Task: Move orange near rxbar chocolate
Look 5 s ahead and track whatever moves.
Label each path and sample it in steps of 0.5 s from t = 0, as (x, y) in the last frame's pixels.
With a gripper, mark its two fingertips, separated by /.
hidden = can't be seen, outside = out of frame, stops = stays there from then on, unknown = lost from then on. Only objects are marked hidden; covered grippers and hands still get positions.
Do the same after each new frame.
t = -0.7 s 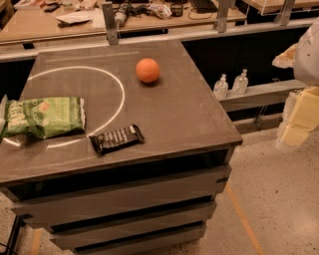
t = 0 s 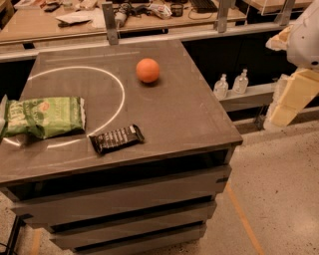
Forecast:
robot gripper: (269, 128)/(267, 45) (236, 103)/(235, 23) (203, 78)/(203, 1) (182, 75)/(190, 7) (161, 72)/(176, 13) (144, 72)/(166, 23) (138, 81)/(157, 39) (138, 82)/(149, 56) (141, 81)/(148, 61) (144, 81)/(148, 60) (145, 84)/(145, 60)

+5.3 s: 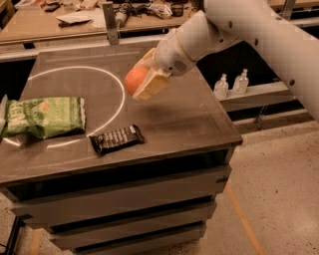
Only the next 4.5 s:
orange: (139, 82) (125, 104) (127, 113) (136, 114) (141, 117) (147, 119) (148, 121) (148, 122) (153, 124) (153, 124)
robot gripper: (137, 97)/(134, 69) (125, 121)/(118, 91) (128, 130)/(119, 98) (137, 131)/(128, 99) (142, 133)/(134, 102) (148, 136)/(139, 104) (149, 137)/(140, 106) (150, 141)/(139, 103) (159, 153)/(141, 91) (177, 145)/(162, 86)

